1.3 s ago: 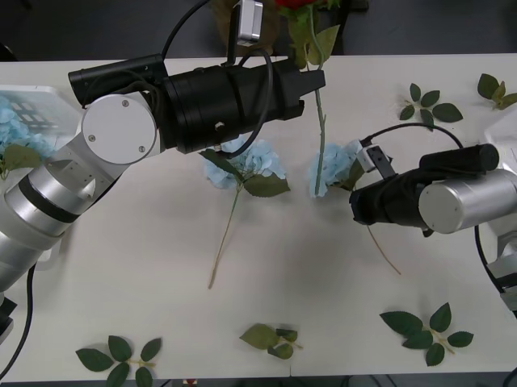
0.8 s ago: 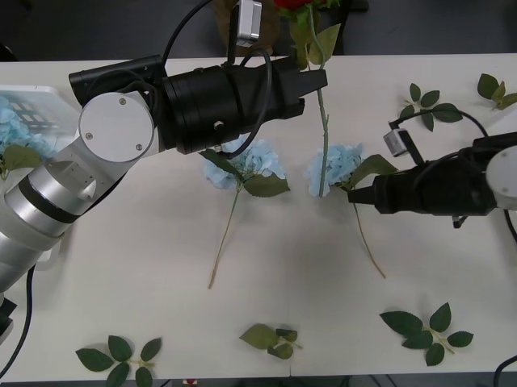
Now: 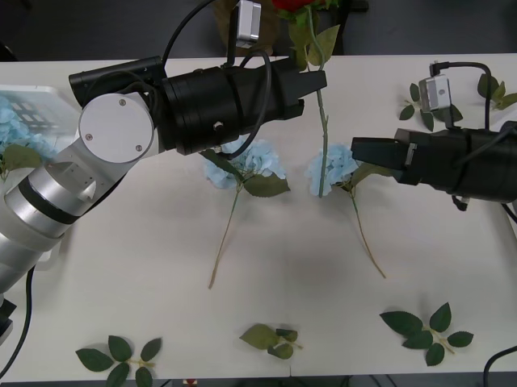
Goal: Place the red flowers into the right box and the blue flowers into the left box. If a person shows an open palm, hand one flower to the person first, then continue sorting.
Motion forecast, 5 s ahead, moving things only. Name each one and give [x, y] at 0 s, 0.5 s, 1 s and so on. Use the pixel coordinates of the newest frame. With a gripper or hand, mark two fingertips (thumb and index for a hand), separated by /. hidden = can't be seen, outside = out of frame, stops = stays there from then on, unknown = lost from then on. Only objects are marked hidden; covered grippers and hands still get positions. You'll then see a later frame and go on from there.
red rose: [316, 71] [321, 66] [327, 61] [331, 56] hidden hidden hidden [513, 153] stops
human hand: outside outside outside outside outside outside outside [346, 25]/[321, 55] [338, 65]/[310, 95] [335, 88]/[305, 117] [332, 96]/[301, 126]
robot's left gripper: [323, 75]/[323, 76] [324, 75]/[324, 75] [326, 74]/[321, 75] [299, 68]/[278, 95] [177, 169]/[153, 175] [128, 174]/[82, 193] [211, 172]/[165, 188] [250, 192]/[206, 201] [253, 210]/[209, 211] [253, 206]/[210, 206] [240, 211]/[218, 210]
robot's right gripper: [351, 147]/[349, 142] [297, 154]/[300, 152] [291, 152]/[291, 152] [325, 141]/[325, 140] [450, 132]/[450, 132] outside outside outside outside [451, 195]/[479, 193] [374, 200]/[403, 196]

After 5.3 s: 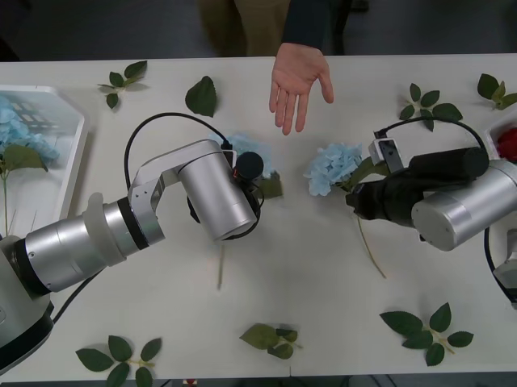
blue hydrangea: [237, 189] [236, 187] [235, 186] [235, 185] [235, 185] [235, 185] [235, 185] [235, 185] [231, 185] [196, 174] [67, 127]
blue hydrangea: [350, 190] [349, 190] [349, 190] [358, 169] [370, 84] [338, 35] [327, 30] [325, 32] [323, 34] hidden hidden
human hand: [330, 102]/[299, 131] [329, 104]/[297, 133] [327, 107]/[296, 135] [323, 108]/[292, 136] [318, 108]/[293, 137] [299, 96]/[324, 113] [300, 89]/[322, 106] [307, 84]/[310, 104] [312, 81]/[303, 103] outside [223, 53]/[242, 66]
robot's left gripper: [229, 210]/[229, 210] [230, 210]/[229, 210] [230, 210]/[230, 210] [230, 210]/[230, 210] [230, 210]/[230, 210] [230, 210]/[230, 210] [230, 210]/[230, 210] [230, 210]/[230, 210] [231, 210]/[230, 210] [199, 197]/[198, 197] [28, 152]/[28, 152]
robot's right gripper: [349, 198]/[379, 193] [336, 199]/[365, 196] [345, 201]/[352, 200] [346, 186]/[347, 186] [358, 113]/[359, 113] [328, 19]/[329, 19] [316, 24]/[316, 24] [300, 26]/[330, 24] [336, 75]/[371, 71] [383, 159]/[415, 151] [375, 181]/[401, 172]

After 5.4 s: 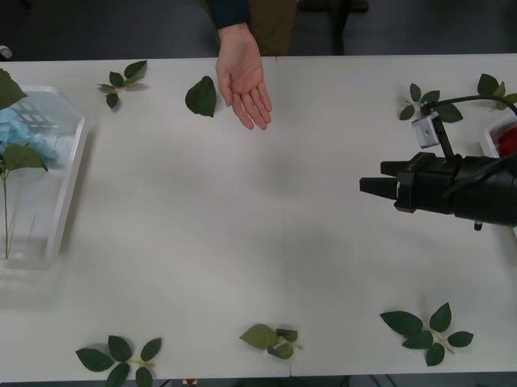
blue hydrangea: [2, 105] [15, 95] [65, 72] [171, 31] [254, 12] [265, 26] [258, 15] [246, 8] [238, 4] hidden hidden
human hand: [229, 105]/[251, 128] [235, 110]/[257, 132] [241, 112]/[261, 134] [247, 110]/[263, 134] [282, 104]/[274, 127] [284, 58]/[274, 103] [268, 67]/[279, 105] [272, 61]/[282, 97] [275, 57]/[284, 93] outside outside
robot's left gripper: outside outside [68, 114]/[68, 115] [205, 54]/[205, 54] [254, 2]/[254, 2] outside [255, 2]/[250, 2] [278, 2]/[230, 2] [278, 2]/[230, 2] [278, 5]/[231, 6] [199, 132]/[163, 129]
robot's right gripper: [362, 181]/[379, 167] [388, 154]/[396, 132] [399, 139]/[403, 116] [393, 151]/[397, 128] [374, 164]/[380, 139] stops

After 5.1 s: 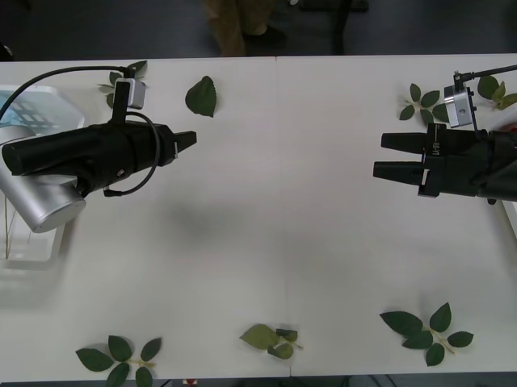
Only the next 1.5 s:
robot's left gripper: [192, 136]/[156, 131] [158, 166]/[116, 165] [142, 182]/[131, 158] [206, 201]/[210, 169]

